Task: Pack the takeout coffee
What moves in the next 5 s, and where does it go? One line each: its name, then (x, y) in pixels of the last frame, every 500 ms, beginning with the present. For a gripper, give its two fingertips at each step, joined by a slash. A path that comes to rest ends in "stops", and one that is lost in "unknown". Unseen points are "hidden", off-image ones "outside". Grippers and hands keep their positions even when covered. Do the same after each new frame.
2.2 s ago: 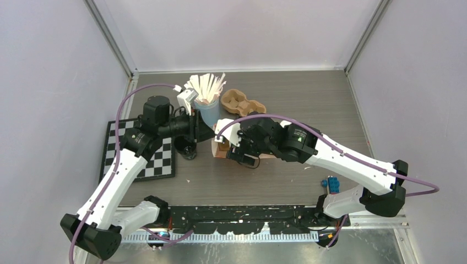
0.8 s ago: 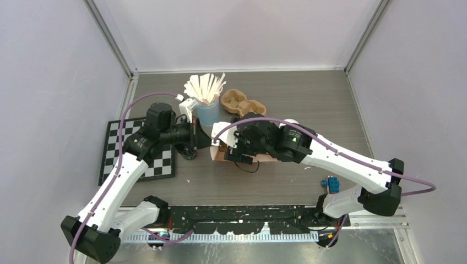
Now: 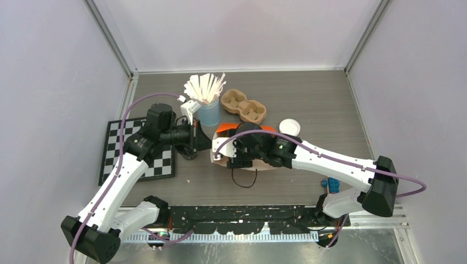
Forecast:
robot's left gripper: (214, 144)/(215, 144) (214, 148)/(215, 148) (214, 152)/(214, 152) stops
robot's right gripper: (238, 157)/(238, 137) (235, 154)/(234, 135) (237, 156)/(234, 137) (237, 157)/(232, 138) (236, 157)/(231, 139) (234, 157)/(228, 140) (231, 155)/(226, 137) (233, 154)/(228, 137) (233, 153)/(227, 136) stops

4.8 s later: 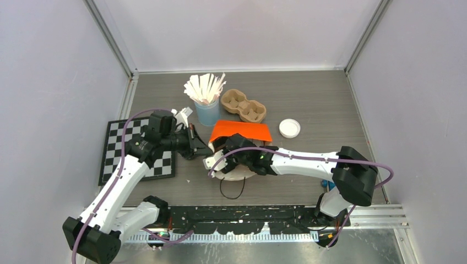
robot's right gripper: (230, 151)/(225, 134) (230, 151)/(225, 134) (232, 153)/(227, 135) (235, 155)/(229, 136) (235, 155)/(230, 136) (233, 149)/(231, 135) (229, 142)/(229, 137) (227, 134)/(227, 130) stops

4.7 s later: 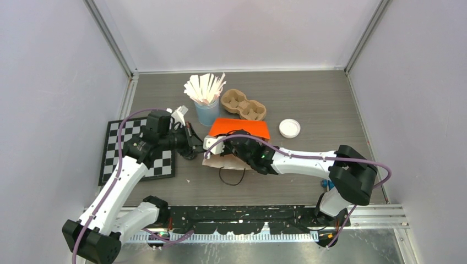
robot's left gripper: (210, 149)/(210, 149) (215, 151)/(215, 151) (215, 150)/(216, 150) (216, 145)/(216, 145) (215, 144)/(215, 144) (216, 141)/(216, 141) (215, 141)/(216, 140) (207, 142)/(213, 134) (193, 98)/(214, 88) (209, 65)/(225, 62) (215, 73)/(229, 73)
robot's right gripper: (226, 133)/(227, 130) (232, 136)/(233, 131) (237, 142)/(238, 136) (242, 141)/(244, 134) (248, 126)/(252, 120) (248, 123)/(252, 117) (248, 119)/(253, 113) (253, 112)/(261, 105) (267, 104)/(293, 99) (289, 122)/(313, 120) (287, 128)/(312, 124)

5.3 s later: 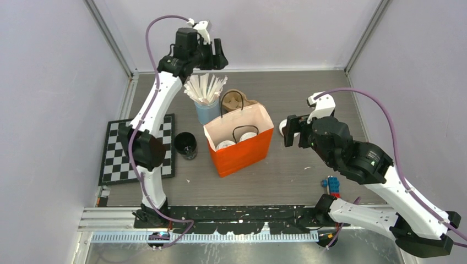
paper-wrapped straw: (215, 95) (215, 95) (215, 95) (215, 91) (210, 79) (202, 87) (213, 110) (228, 124) (233, 132) (237, 139) (237, 139)
robot's left gripper: (214, 62)/(228, 62) (221, 74)/(232, 75) (224, 76)/(232, 76) (228, 73)/(228, 73) (215, 52)/(215, 52) (187, 56)/(188, 56) (216, 91)/(216, 91) (227, 93)/(235, 95) (172, 78)/(190, 69) (187, 97)/(190, 93) (190, 96)/(193, 93)
robot's right gripper: (284, 128)/(309, 124) (281, 128)/(306, 122) (282, 127)/(307, 122) (283, 127)/(308, 121) (283, 124)/(308, 118) (287, 117)/(313, 112) (287, 116)/(314, 112) (293, 119)/(319, 115) (285, 120)/(310, 114) (287, 124)/(313, 117) (289, 125)/(314, 117)

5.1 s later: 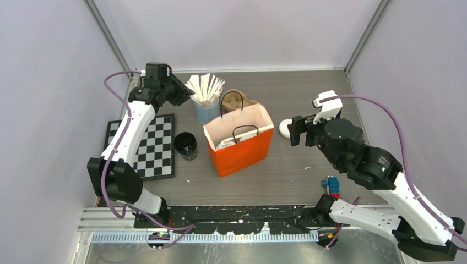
paper-wrapped straw: (198, 100) (198, 100) (198, 100) (198, 100) (198, 100) (198, 100) (198, 99) (196, 98) (196, 96) (196, 93) (196, 87)
robot's left gripper: (190, 96)/(193, 92) (191, 97)/(193, 93) (190, 99)/(193, 96) (189, 98)/(192, 95) (191, 96)/(192, 95) (193, 97)/(194, 97) (188, 91)/(188, 91) (185, 85)/(187, 84) (188, 88)/(188, 88) (188, 79)/(188, 79) (183, 70)/(184, 70)
robot's right gripper: (289, 125)/(314, 117) (290, 124)/(315, 117) (290, 124)/(315, 117) (290, 124)/(316, 117) (290, 124)/(316, 117) (288, 126)/(313, 118) (284, 125)/(309, 118) (282, 122)/(307, 114) (281, 120)/(306, 112) (279, 119)/(304, 111) (267, 105)/(291, 94)

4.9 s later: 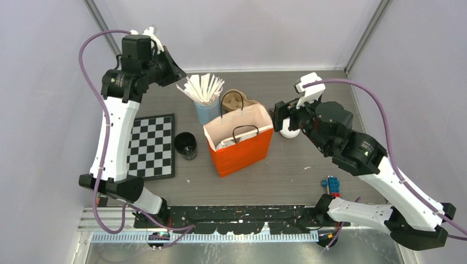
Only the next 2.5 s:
paper-wrapped straw: (195, 89) (199, 83) (209, 85) (224, 104) (232, 133) (229, 142)
robot's left gripper: (185, 74)/(185, 74) (181, 74)/(182, 74) (181, 80)/(181, 80) (203, 93)/(203, 93) (208, 114)/(222, 112) (173, 132)/(194, 135)
robot's right gripper: (270, 109)/(295, 99) (259, 101)/(283, 89) (260, 97)/(284, 86) (272, 96)/(297, 87) (282, 112)/(308, 108) (298, 121)/(322, 127)

